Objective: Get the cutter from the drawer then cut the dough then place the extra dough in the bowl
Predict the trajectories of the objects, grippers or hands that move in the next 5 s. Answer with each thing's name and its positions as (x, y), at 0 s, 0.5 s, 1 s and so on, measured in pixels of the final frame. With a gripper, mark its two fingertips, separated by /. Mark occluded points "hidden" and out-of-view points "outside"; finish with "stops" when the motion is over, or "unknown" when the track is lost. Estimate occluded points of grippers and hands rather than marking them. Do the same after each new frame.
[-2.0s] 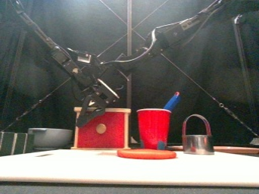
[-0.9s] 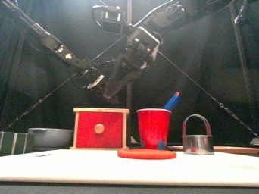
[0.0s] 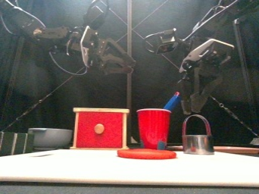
round metal cutter with handle: (197, 138) (197, 138) (192, 131) (165, 123) (158, 125) (150, 128) (147, 129) stops
robot's left gripper: (126, 67)/(128, 58) (119, 69)/(119, 58) (110, 80)/(110, 69) (107, 90)/(104, 79) (99, 99)/(96, 89) (98, 100)/(94, 91) (97, 101)/(94, 92) (97, 102)/(94, 92) (101, 97)/(99, 87) (112, 81)/(111, 69) (125, 88)/(126, 77)
robot's right gripper: (193, 102)/(181, 107) (195, 116)/(185, 117) (189, 106)/(183, 109) (160, 97)/(157, 101) (146, 97)/(144, 100) (147, 99)/(144, 103) (144, 99)/(140, 103) (148, 94)/(141, 101) (162, 55)/(154, 74) (201, 52)/(181, 70) (198, 56)/(180, 72)

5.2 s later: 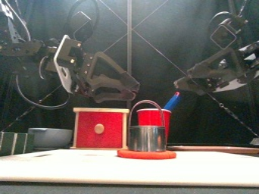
robot's left gripper: (124, 89)/(126, 78) (122, 93)/(122, 82) (125, 108)/(126, 101) (125, 108)/(127, 100) (125, 108)/(128, 101) (125, 110)/(127, 105) (124, 114)/(125, 110) (123, 130)/(124, 128) (121, 136)/(122, 134) (120, 138)/(120, 138) (124, 124)/(124, 121)
robot's right gripper: (195, 65)/(178, 80) (168, 84)/(155, 97) (167, 95)/(153, 107) (165, 94)/(155, 107) (165, 97)/(156, 110) (162, 100)/(155, 109) (160, 110)/(157, 114) (163, 126)/(161, 129) (164, 134)/(161, 136) (164, 134)/(162, 137) (163, 125)/(160, 129)

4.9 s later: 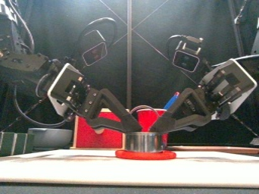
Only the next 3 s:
robot's left gripper: (123, 128)/(123, 126) (127, 116)/(127, 111) (130, 92)/(128, 83) (119, 101)/(117, 97) (115, 128)/(114, 128) (117, 136)/(116, 137) (116, 138)/(115, 139)
robot's right gripper: (162, 127)/(160, 131) (161, 113)/(155, 125) (148, 103)/(144, 115) (153, 95)/(149, 109) (154, 92)/(148, 106) (148, 97)/(144, 110) (146, 97)/(142, 106)

